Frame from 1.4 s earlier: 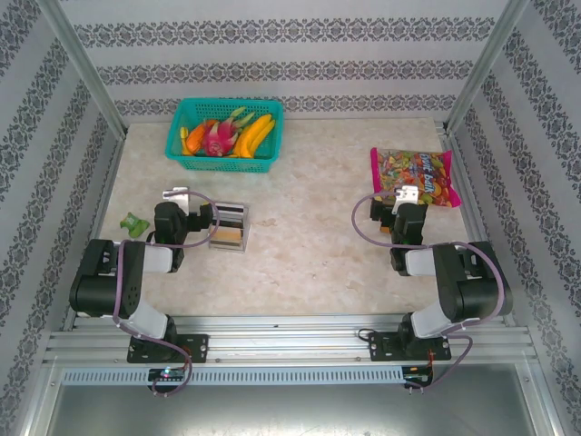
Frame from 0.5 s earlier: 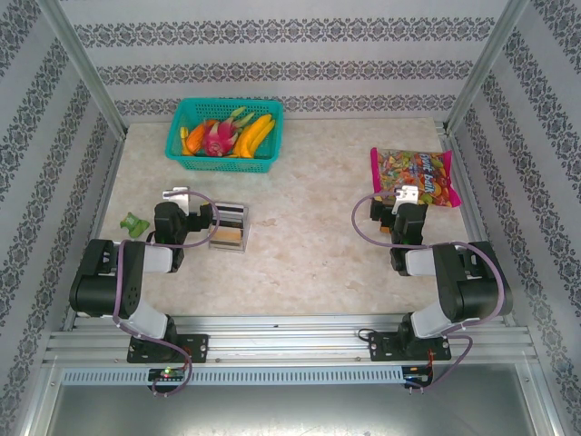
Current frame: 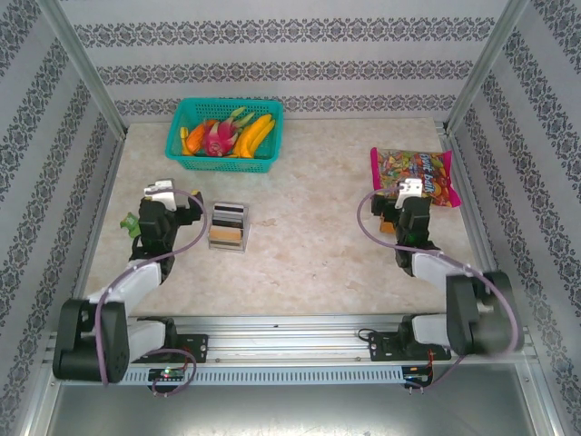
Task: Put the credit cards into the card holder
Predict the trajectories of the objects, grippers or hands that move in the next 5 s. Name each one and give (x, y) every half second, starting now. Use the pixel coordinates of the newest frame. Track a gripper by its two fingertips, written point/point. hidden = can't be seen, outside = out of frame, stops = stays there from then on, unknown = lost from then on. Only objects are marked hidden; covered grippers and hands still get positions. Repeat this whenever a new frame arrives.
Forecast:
orange leather card holder: (394, 220) (394, 220) (394, 220) (393, 220) (384, 225) (338, 250) (317, 261) (310, 262) (299, 263) (288, 265) (283, 265)
robot's left gripper: (161, 194)/(194, 192) (169, 214)/(196, 203) (207, 228)/(228, 215) (222, 250)/(244, 240) (218, 259)/(240, 245) (225, 250)/(247, 238) (233, 239)/(257, 231) (229, 236)/(254, 228) (255, 236)/(277, 234) (276, 236)/(296, 236) (272, 247)/(290, 248)
robot's right gripper: (381, 192)/(414, 194) (353, 190)/(373, 194) (393, 205)/(412, 218) (397, 200)/(410, 209) (382, 206)/(393, 212) (310, 243)/(319, 243) (318, 241)/(329, 241) (288, 258)/(297, 254) (300, 252)/(306, 250) (294, 282)/(300, 281) (298, 270)/(304, 271)

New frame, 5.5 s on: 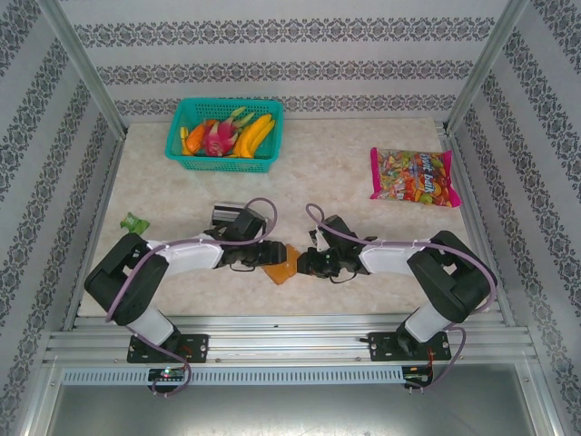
robot's left gripper: (269, 259)/(285, 258) (267, 262)/(281, 259) (261, 263)/(276, 260) (270, 266)/(280, 264) (278, 260)/(280, 260) (280, 256)/(282, 256) (276, 258)/(278, 257) (275, 254)/(277, 253) (275, 254)/(277, 254) (275, 254)/(277, 254) (259, 256)/(276, 251)
robot's right gripper: (297, 270)/(302, 271) (300, 257)/(306, 259) (296, 257)/(299, 258) (295, 260)/(298, 261) (296, 257)/(302, 259) (288, 253)/(300, 256) (288, 254)/(297, 256) (308, 257)/(318, 258) (293, 246)/(306, 250) (301, 259)/(303, 259) (298, 250)/(298, 250)

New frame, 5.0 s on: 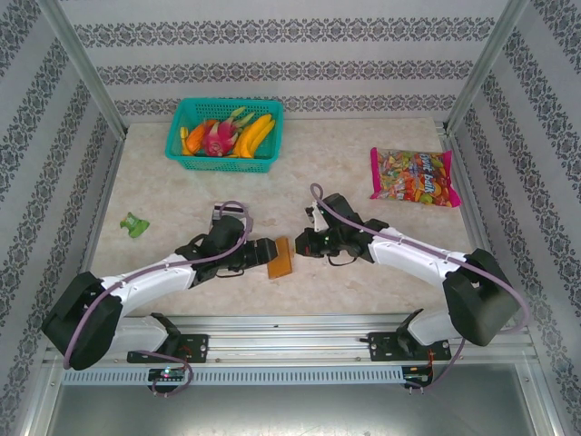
robot's left gripper: (259, 256)/(276, 251) (262, 256)/(279, 252) (263, 258)/(267, 257) (256, 270)/(257, 270) (258, 268)/(259, 268) (258, 268)/(260, 268) (250, 272)/(259, 270) (241, 273)/(253, 270) (229, 264)/(243, 263) (192, 234)/(213, 221) (210, 227)/(230, 210)
robot's right gripper: (296, 249)/(296, 249) (288, 245)/(288, 245) (304, 246)/(304, 246) (315, 262)/(316, 262) (300, 240)/(307, 241) (286, 262)/(291, 262) (294, 265)/(298, 265) (293, 264)/(298, 264) (283, 250)/(291, 250) (267, 228)/(277, 229) (268, 231)/(279, 232)

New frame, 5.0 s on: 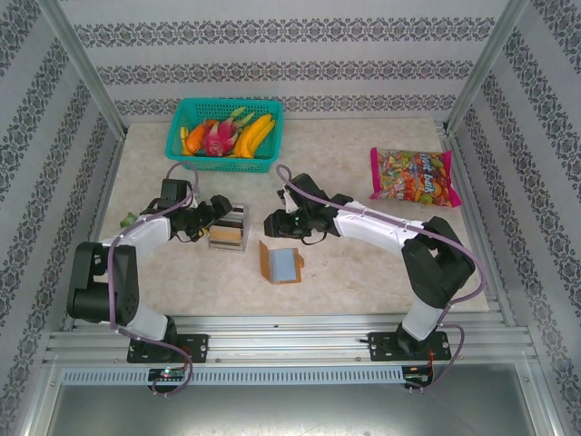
clear plastic card box: (229, 227) (251, 227) (259, 228) (266, 228) (283, 224) (300, 223) (311, 225) stops
black credit card: (228, 223) (251, 223) (259, 223) (266, 223) (283, 220) (300, 219) (310, 220) (314, 221) (314, 221) hidden hidden
robot's left gripper: (210, 227)/(230, 210) (236, 218)/(254, 202) (241, 211)/(261, 197) (232, 240)/(250, 225) (257, 234)/(271, 219) (288, 222)/(301, 208) (288, 224)/(302, 215) (287, 224)/(300, 216) stops
robot's right gripper: (267, 231)/(279, 232) (283, 232)/(294, 234) (284, 229)/(294, 233) (287, 213)/(300, 219) (280, 207)/(291, 214) (313, 205)/(323, 213) (330, 205)/(344, 207) (315, 215)/(328, 212) (314, 219)/(329, 215) stops

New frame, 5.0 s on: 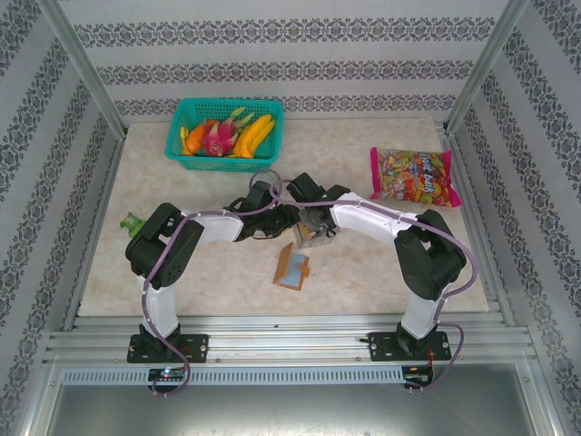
black credit card: hidden hidden hidden (317, 224) (317, 224) (316, 223) (324, 236) (327, 249) (303, 255) (294, 258) (310, 261)
robot's left gripper: (291, 226)/(301, 219) (291, 226)/(301, 219) (291, 226)/(301, 219) (291, 226)/(301, 219) (291, 226)/(301, 219) (281, 226)/(299, 217) (276, 253)/(303, 259) (271, 262)/(272, 263) (265, 268)/(266, 267) stops
robot's right gripper: (315, 220)/(327, 214) (317, 218)/(328, 213) (319, 215)/(323, 213) (318, 212)/(319, 212) (317, 212)/(317, 212) (325, 215)/(325, 215) (345, 239)/(345, 239) (333, 248)/(333, 248) (311, 254)/(311, 254) (296, 254)/(296, 254) (315, 260)/(315, 260)

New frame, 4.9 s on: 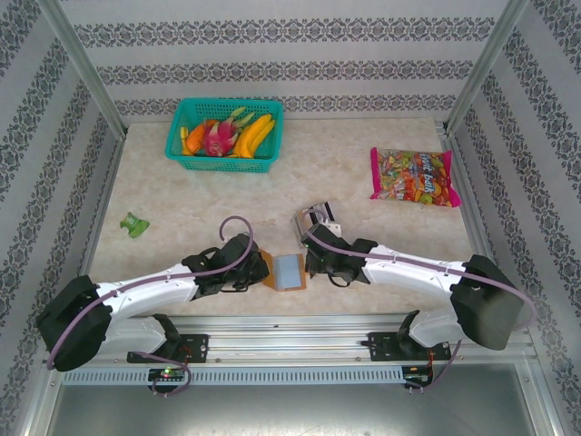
black credit card: (310, 262) (311, 260) (314, 253) (311, 255) (308, 257) (304, 258) (295, 259) (286, 261) (288, 263) (289, 264) (294, 264)
robot's right gripper: (315, 258)/(315, 258) (315, 259)/(315, 259) (319, 253)/(319, 253) (313, 254)/(313, 254) (312, 255)/(312, 255) (312, 257)/(312, 257) (307, 257)/(307, 257) (293, 259)/(293, 259) (295, 261)/(295, 261) (295, 262)/(295, 262) (304, 260)/(304, 260)

